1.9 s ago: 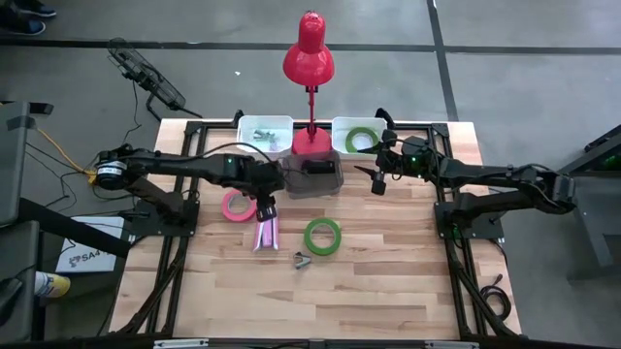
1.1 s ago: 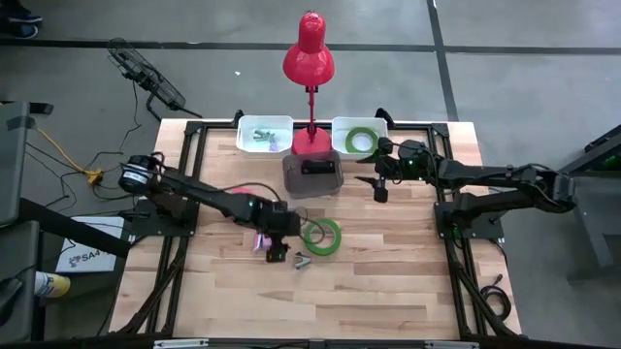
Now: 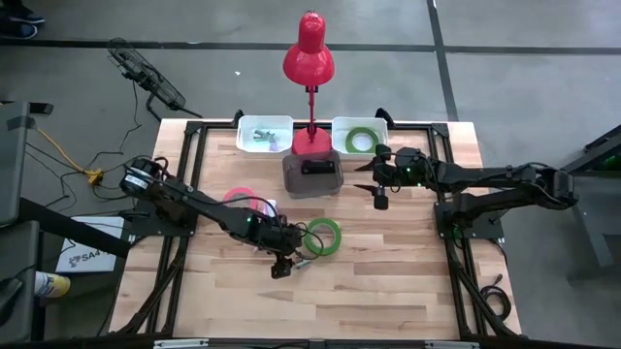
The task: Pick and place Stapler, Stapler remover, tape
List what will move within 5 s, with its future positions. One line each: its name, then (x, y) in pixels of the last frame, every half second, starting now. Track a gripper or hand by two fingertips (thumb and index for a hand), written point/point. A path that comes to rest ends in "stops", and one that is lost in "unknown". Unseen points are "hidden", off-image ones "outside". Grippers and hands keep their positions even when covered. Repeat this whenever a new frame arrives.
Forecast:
grey staple remover: (302, 260) (302, 260) (302, 260) (302, 260) (302, 260) (303, 260) (303, 256) (310, 243) (321, 225) (326, 208) (329, 202)
robot's left gripper: (294, 242)/(295, 263) (295, 247)/(296, 268) (296, 251)/(297, 272) (298, 251)/(301, 272) (299, 252)/(302, 268) (300, 258)/(301, 264) (293, 249)/(294, 254) (295, 235)/(297, 241) (302, 215)/(304, 220) (310, 199)/(312, 204) (314, 196)/(316, 201)
robot's right gripper: (353, 185)/(354, 171) (354, 186)/(355, 172) (354, 186)/(355, 173) (354, 186)/(355, 173) (355, 186)/(355, 173) (355, 186)/(355, 173) (355, 189)/(355, 176) (355, 191)/(355, 178) (355, 197)/(353, 184) (346, 200)/(344, 187) (338, 203)/(336, 189)

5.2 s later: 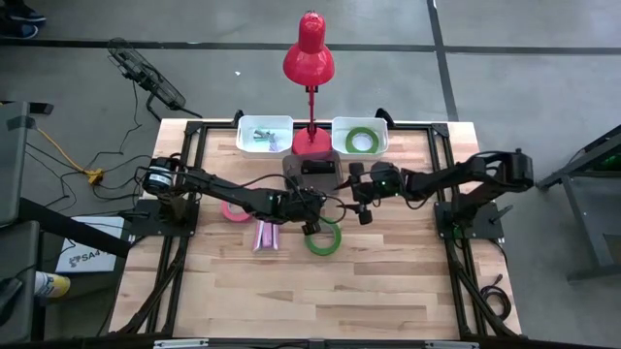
grey staple remover: (331, 202) (332, 202) (331, 198) (315, 177) hidden hidden hidden hidden hidden hidden hidden
robot's left gripper: (317, 196)/(319, 201) (322, 198)/(324, 203) (318, 190)/(320, 195) (298, 167)/(301, 172) (267, 139)/(270, 143) (253, 131)/(257, 134) (251, 135)/(255, 137) (248, 139)/(255, 142) (248, 138)/(256, 142) (251, 131)/(259, 136) (255, 124)/(263, 129)
robot's right gripper: (335, 206)/(333, 191) (332, 205)/(329, 191) (335, 195)/(335, 181) (346, 182)/(348, 168) (365, 155)/(372, 142) stops

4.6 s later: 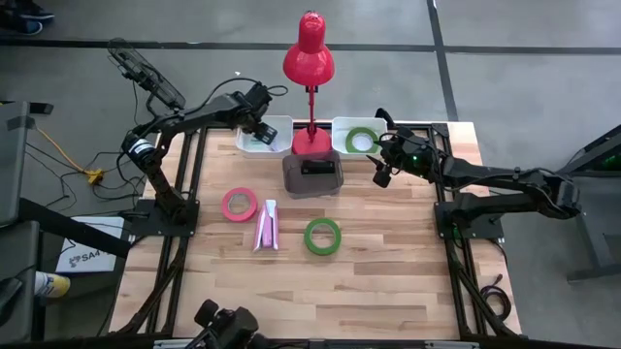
robot's left gripper: (253, 128)/(261, 133) (255, 124)/(263, 130) (253, 122)/(266, 130) (253, 126)/(264, 134) (247, 139)/(259, 147) (235, 166)/(249, 175) (225, 181)/(238, 190) (223, 189)/(237, 195) (225, 190)/(239, 196) (224, 195)/(237, 201) (222, 198)/(235, 203)

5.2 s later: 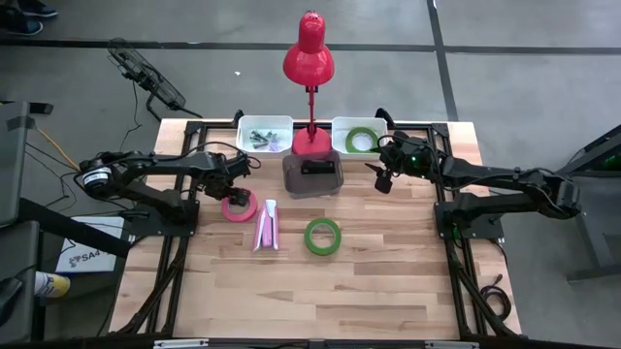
pink tape roll: (239, 205) (239, 204) (241, 202) (246, 191) (257, 180) (286, 170) (303, 161) (307, 161) (310, 161) (313, 163) (315, 164)
robot's left gripper: (223, 200)/(234, 204) (226, 202)/(230, 203) (229, 196)/(233, 198) (230, 187)/(234, 190) (243, 170)/(247, 173) (280, 155)/(283, 159) (294, 143)/(297, 147) (300, 143)/(302, 147) (302, 143)/(305, 147) (308, 144)/(310, 149) (311, 143)/(313, 148)
robot's right gripper: (365, 163)/(369, 151) (365, 164)/(370, 151) (365, 164)/(370, 151) (364, 165)/(369, 152) (360, 172)/(363, 160) (351, 176)/(352, 163) (346, 180)/(346, 166) (332, 180)/(333, 165) (321, 182)/(319, 167) (320, 190)/(316, 175) (321, 191)/(317, 177)

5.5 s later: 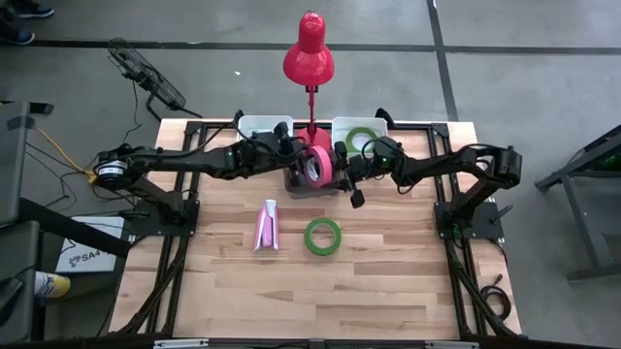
pink tape roll: (317, 166) (327, 155) (337, 144) (345, 136) hidden hidden hidden hidden (347, 137) stops
human hand: outside outside outside outside outside outside (400, 347)/(397, 336) (398, 346)/(394, 334) (394, 345)/(390, 333) (389, 345)/(385, 331) (388, 344)/(383, 328)
robot's left gripper: (313, 144)/(315, 149) (311, 139)/(317, 153) (300, 134)/(308, 151) (287, 139)/(296, 156) (276, 138)/(285, 155) (272, 142)/(282, 158) stops
robot's right gripper: (320, 187)/(318, 182) (319, 182)/(318, 177) (320, 171)/(320, 167) (341, 149)/(342, 144) (354, 136)/(356, 132) (360, 140)/(361, 136) (364, 148)/(364, 144) (365, 151)/(364, 147) (362, 151)/(361, 147) (355, 152)/(354, 148) (356, 151)/(355, 147)

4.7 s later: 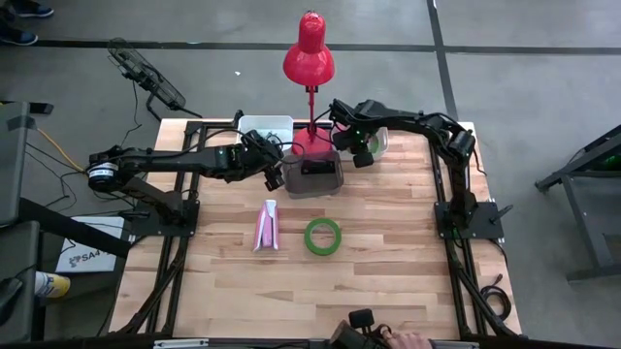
green tape roll: (322, 237) (322, 237) (322, 237) (322, 237) (322, 237) (322, 237) (322, 237) (323, 237) (324, 237) (326, 238) (336, 222)
robot's left gripper: (272, 146)/(281, 162) (272, 147)/(281, 163) (272, 147)/(280, 163) (272, 150)/(281, 166) (276, 155)/(284, 171) (275, 156)/(283, 172) (276, 159)/(283, 175) (276, 160)/(283, 177) (276, 160)/(282, 177) (276, 162)/(282, 178) (267, 166)/(274, 182)
robot's right gripper: (355, 151)/(354, 147) (356, 151)/(355, 147) (356, 152)/(354, 142) (355, 145)/(354, 135) (361, 157)/(362, 147) (362, 179)/(365, 169) (346, 204)/(350, 194) (335, 227)/(340, 218) (327, 231)/(332, 222) (329, 226)/(331, 222) (342, 200)/(343, 196)

